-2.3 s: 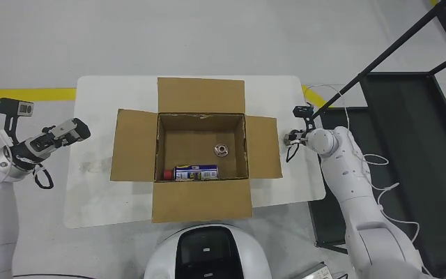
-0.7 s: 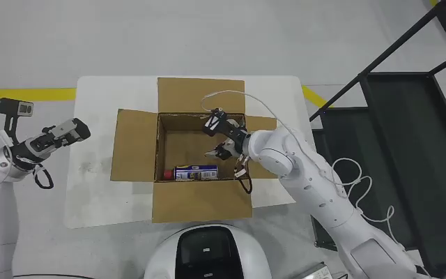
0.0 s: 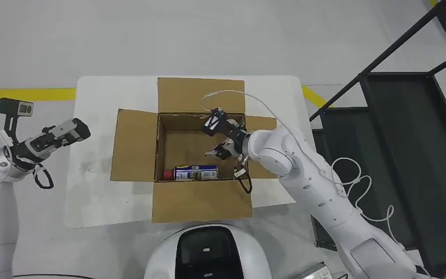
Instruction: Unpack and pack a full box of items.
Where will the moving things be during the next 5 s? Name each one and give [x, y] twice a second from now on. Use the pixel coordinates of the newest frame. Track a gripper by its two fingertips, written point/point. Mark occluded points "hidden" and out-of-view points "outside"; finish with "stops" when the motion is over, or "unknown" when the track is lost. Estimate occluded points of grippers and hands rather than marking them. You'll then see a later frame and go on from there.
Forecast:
robot's right gripper: [205, 158]/[229, 125] [205, 158]/[229, 125] [204, 160]/[227, 126] [200, 164]/[222, 136] [207, 158]/[226, 139] [209, 156]/[224, 143] [210, 156]/[225, 145] [218, 152]/[219, 151] [211, 150]/[212, 149] stops

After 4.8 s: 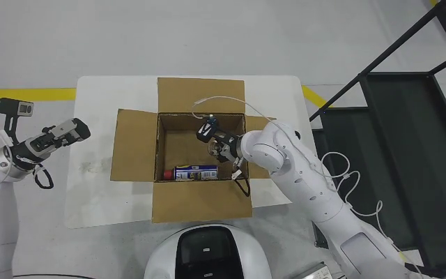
round silver metal flange: [215, 149] [215, 149] [220, 147] [253, 150] [288, 157] [297, 159] [296, 158] [295, 157] hidden hidden hidden
robot's right gripper: [214, 151]/[215, 150] [214, 151]/[215, 150] [213, 151]/[214, 149] [249, 149]/[250, 148] [291, 161]/[293, 160] [296, 159]/[297, 159] [294, 157]/[295, 157] [285, 154]/[304, 154] [287, 148]/[319, 145] [241, 156]/[269, 127] [217, 163]/[240, 132]

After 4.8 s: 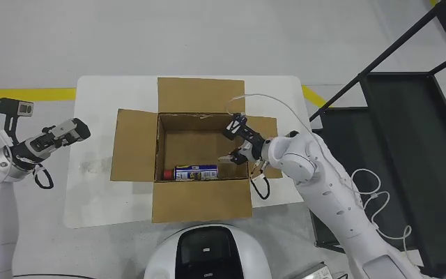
blue spray can with red cap: [192, 173] [192, 173] [192, 173] [192, 173] [192, 173] [193, 158] [194, 146] [195, 146] [206, 145] [218, 139] [225, 138]
robot's left gripper: [90, 124]/[72, 123] [90, 124]/[72, 123] [90, 124]/[72, 123] [90, 124]/[72, 123] [90, 124]/[72, 123] [90, 124]/[72, 123] [90, 124]/[72, 123] [90, 124]/[72, 123] [89, 123]/[72, 123] [74, 116]/[52, 112] [74, 116]/[52, 112]
robot's right gripper: [219, 162]/[242, 131] [215, 165]/[237, 133] [194, 174]/[205, 137] [195, 175]/[203, 142] [192, 179]/[201, 147] [192, 172]/[199, 150] [192, 153]/[196, 142] [194, 154]/[196, 142] [204, 157]/[207, 142] [220, 152]/[223, 136] [222, 152]/[225, 136]

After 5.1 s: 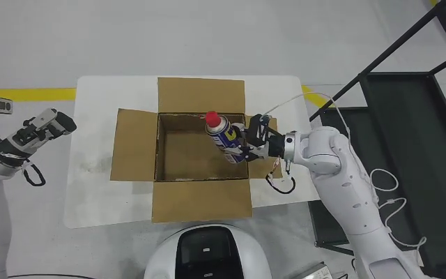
blue spray can with red cap: [226, 137] [272, 147] [272, 152] [288, 158] [305, 164] [307, 162] [302, 168] [299, 165] [295, 163] stops
robot's right gripper: [224, 151]/[227, 135] [267, 161]/[273, 145] [267, 166]/[273, 150] [285, 164]/[293, 150] [296, 174]/[305, 163] [298, 171]/[307, 160] [293, 175]/[303, 167] [287, 169]/[297, 163] [285, 167]/[296, 162] [280, 173]/[300, 164] [286, 188]/[316, 171]

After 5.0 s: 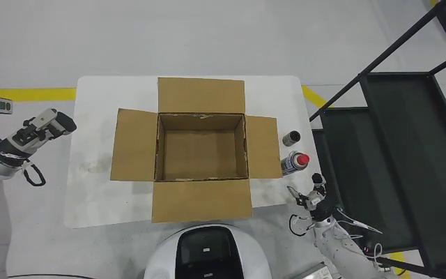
blue spray can with red cap: [294, 163] [293, 163] [293, 163] [286, 162] [278, 160] [271, 158] [260, 158] [229, 156] [213, 154] [207, 153] [202, 153]
robot's right gripper: [286, 188]/[316, 171] [278, 174]/[307, 160] [274, 169]/[294, 158] [286, 177]/[299, 167] [278, 165]/[294, 150] [254, 166]/[268, 149] [248, 172]/[260, 154] [224, 173]/[230, 151] [214, 170]/[219, 149] [215, 163]/[220, 143] [210, 169]/[211, 151]

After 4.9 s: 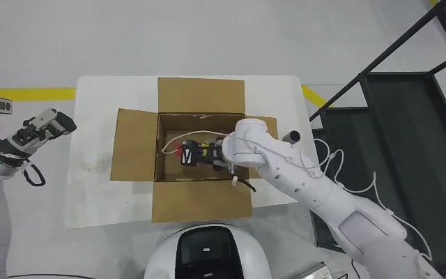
blue spray can with red cap: [201, 152] [203, 159] [204, 166] [204, 170] stops
robot's right gripper: [209, 167]/[211, 148] [212, 172]/[212, 155] [208, 178]/[208, 144] [195, 175]/[200, 133] [235, 169]/[254, 130] [236, 170]/[255, 132] [287, 144]/[314, 129] [288, 157]/[314, 143] [290, 158]/[307, 150] [288, 160]/[302, 153] [286, 160]/[299, 154]

